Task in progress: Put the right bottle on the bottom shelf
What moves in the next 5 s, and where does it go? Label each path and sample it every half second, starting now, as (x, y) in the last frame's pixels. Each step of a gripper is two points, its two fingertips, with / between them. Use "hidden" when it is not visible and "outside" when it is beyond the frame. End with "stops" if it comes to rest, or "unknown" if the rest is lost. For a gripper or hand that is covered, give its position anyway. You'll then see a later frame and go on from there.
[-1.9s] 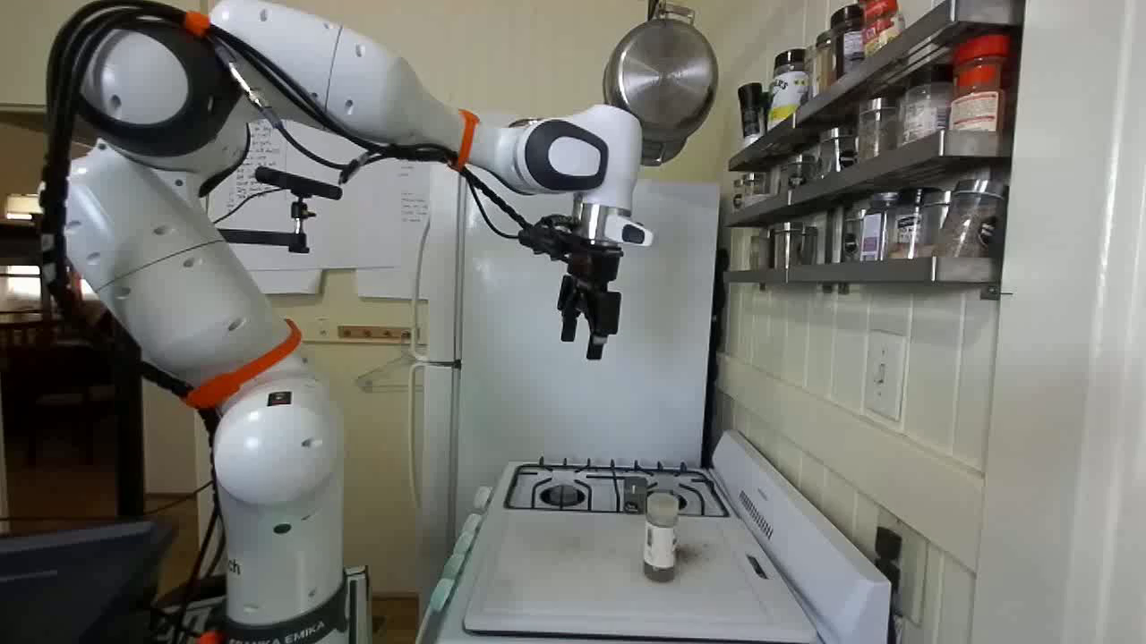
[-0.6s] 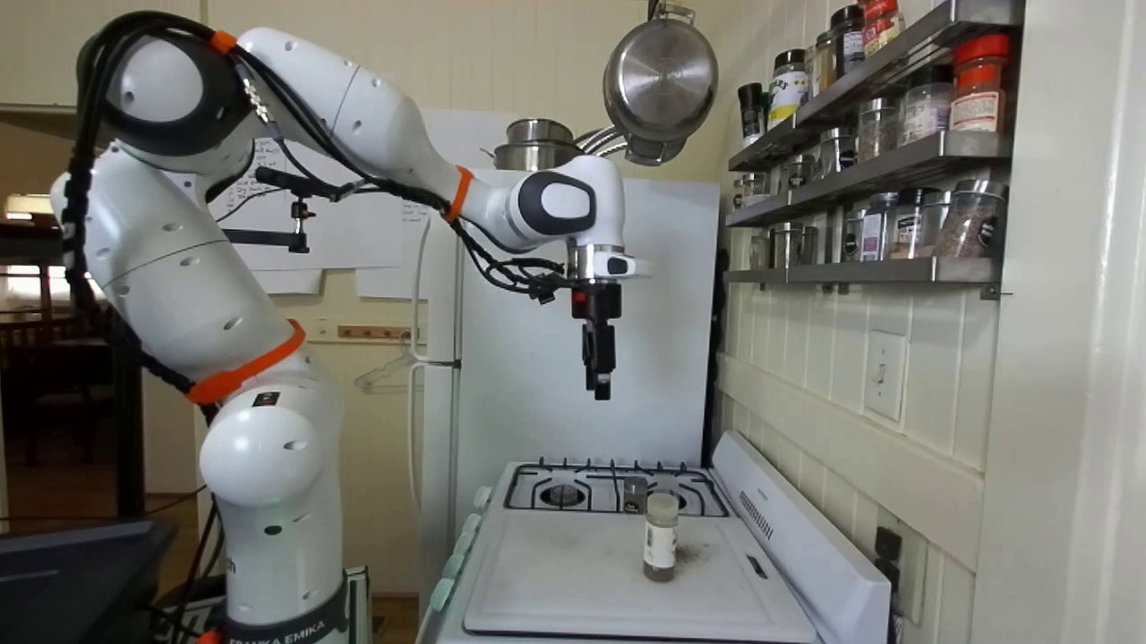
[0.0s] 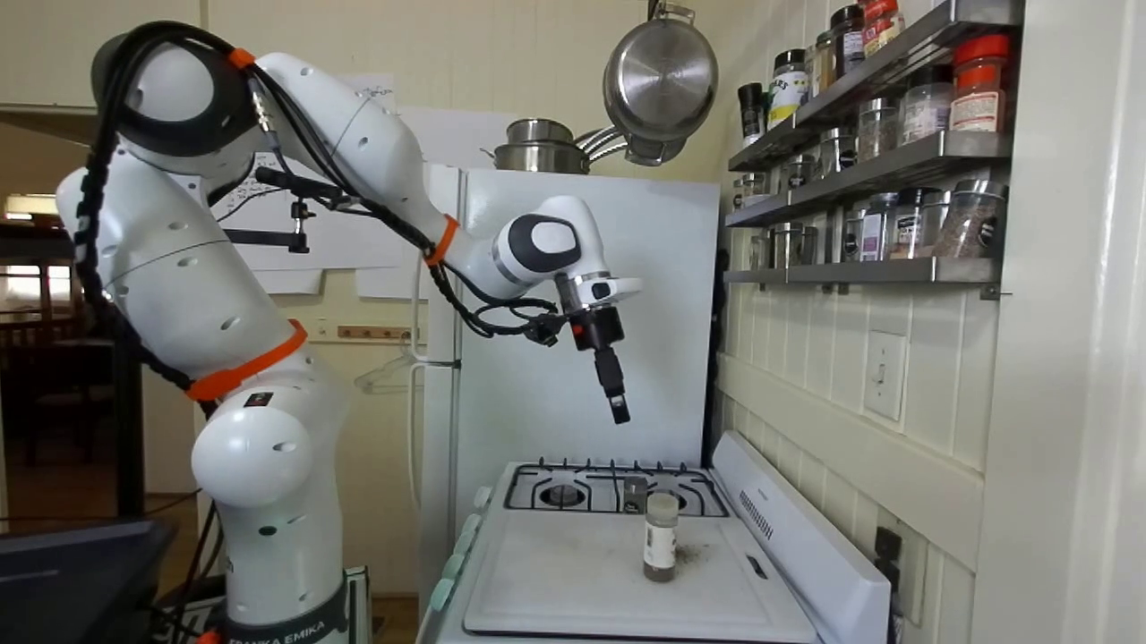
gripper: (625, 422)/(622, 417) (626, 428)/(624, 423) (621, 455)/(620, 448) (615, 480)/(614, 472) (623, 498)/(621, 494) (642, 512)/(640, 506) (648, 521)/(646, 514) (648, 527)/(650, 520) (651, 532)/(656, 525) (659, 538)/(662, 534) (665, 538)/(667, 534)

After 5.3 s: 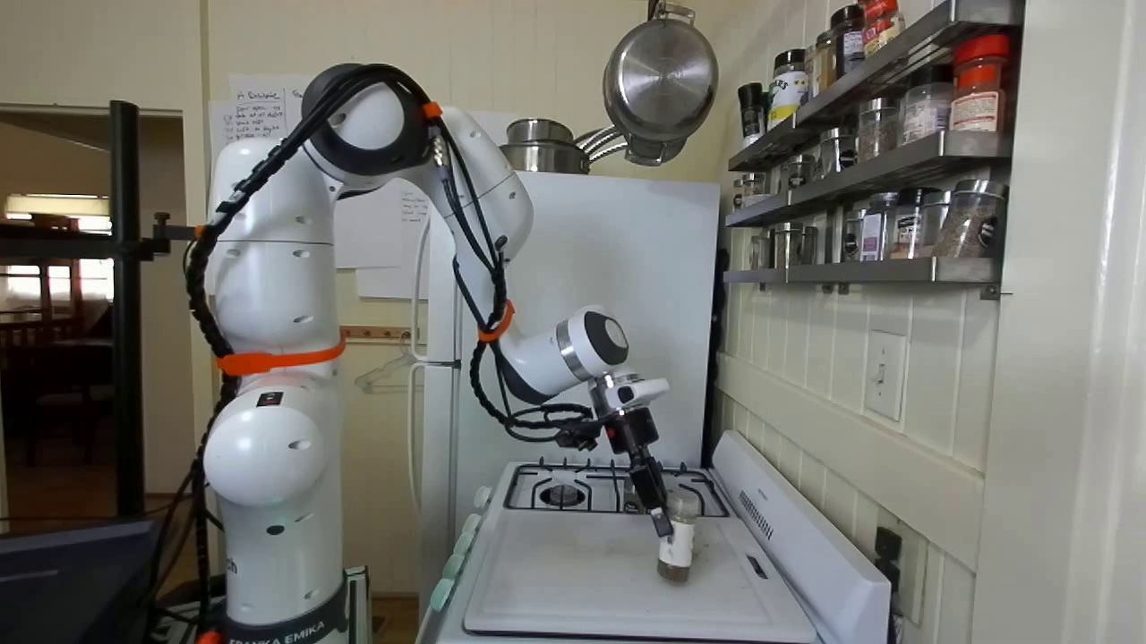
clear spice bottle with white label: (679, 537) (695, 517) (708, 506) stops
gripper: (668, 532)/(670, 529) (686, 513)/(686, 510) (702, 503)/(699, 500) (708, 497)/(704, 492) (702, 501)/(697, 495) (699, 500)/(690, 489) (697, 505)/(685, 491) (699, 512)/(688, 500) (708, 510)/(694, 499) (723, 510)/(706, 501) (724, 509)/(706, 499)

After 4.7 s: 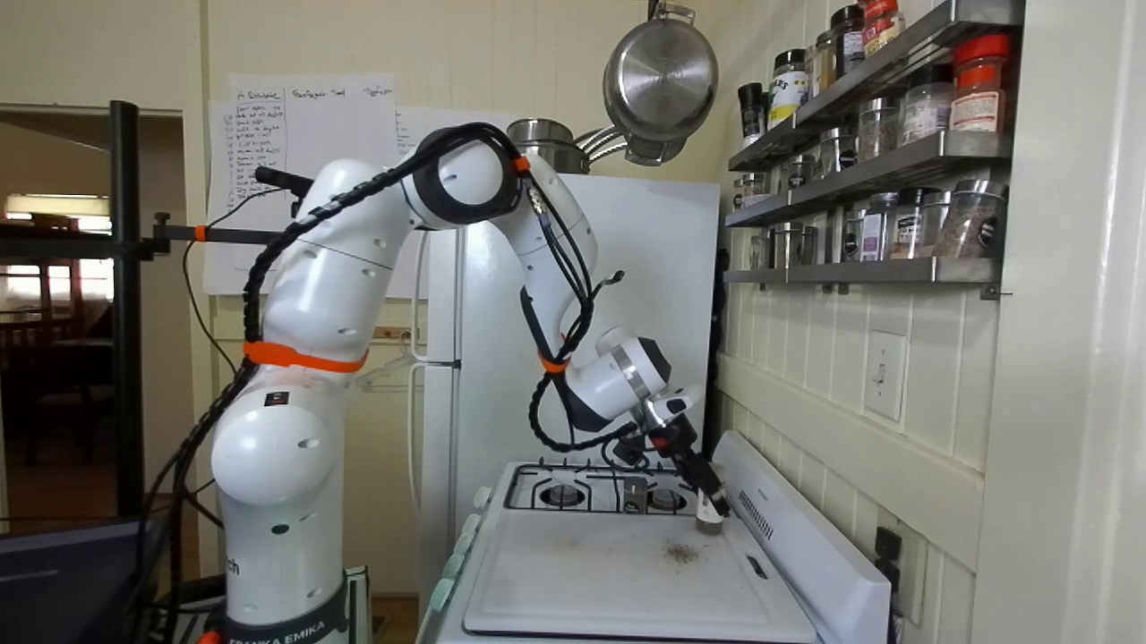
clear spice bottle with white label: (709, 499) (710, 498) (713, 496) (713, 494) (708, 473) (704, 445) (701, 407) (697, 370) (698, 350) (705, 334) (714, 307)
gripper: (724, 510)/(707, 501) (724, 508)/(705, 497) (722, 512)/(708, 503) (720, 512)/(712, 506) (713, 489)/(704, 483) (709, 462)/(699, 457) (709, 422)/(698, 417) (705, 382)/(696, 380) (707, 357)/(698, 357) (713, 353)/(705, 353) (725, 323)/(717, 324)

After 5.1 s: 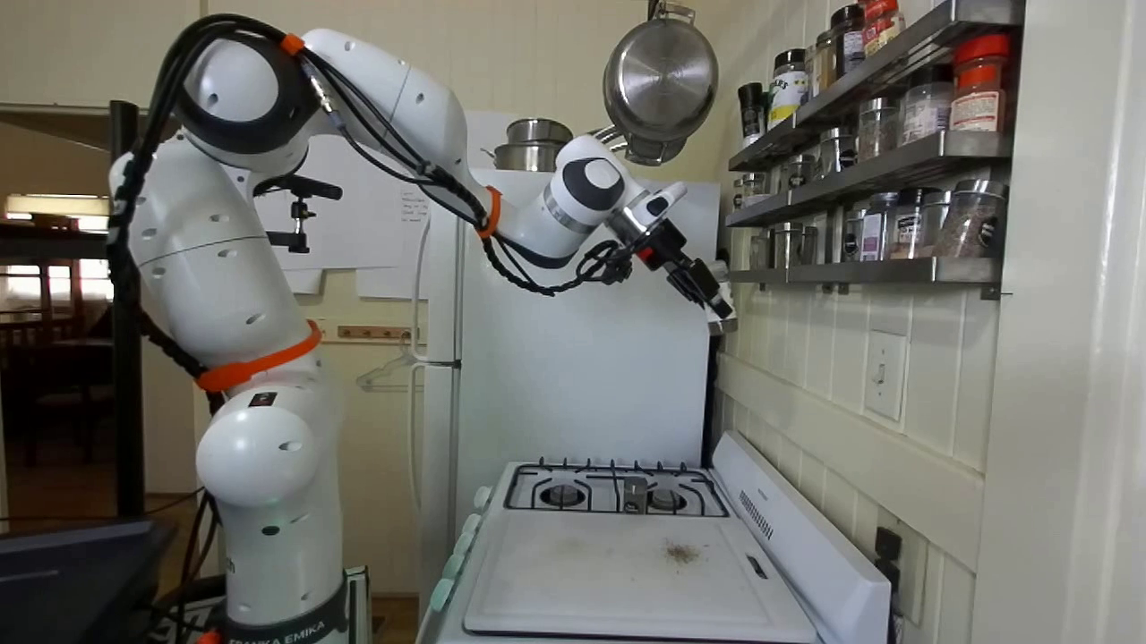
clear spice bottle with white label: (716, 299) (729, 269) (746, 244) (762, 234) (770, 232) (779, 230) (784, 230) (787, 232) stops
gripper: (727, 315)/(719, 316) (739, 284)/(731, 286) (756, 257)/(747, 260) (775, 247)/(766, 249) (785, 251)/(774, 254) (790, 246)/(779, 249) (801, 247)/(790, 249) stops

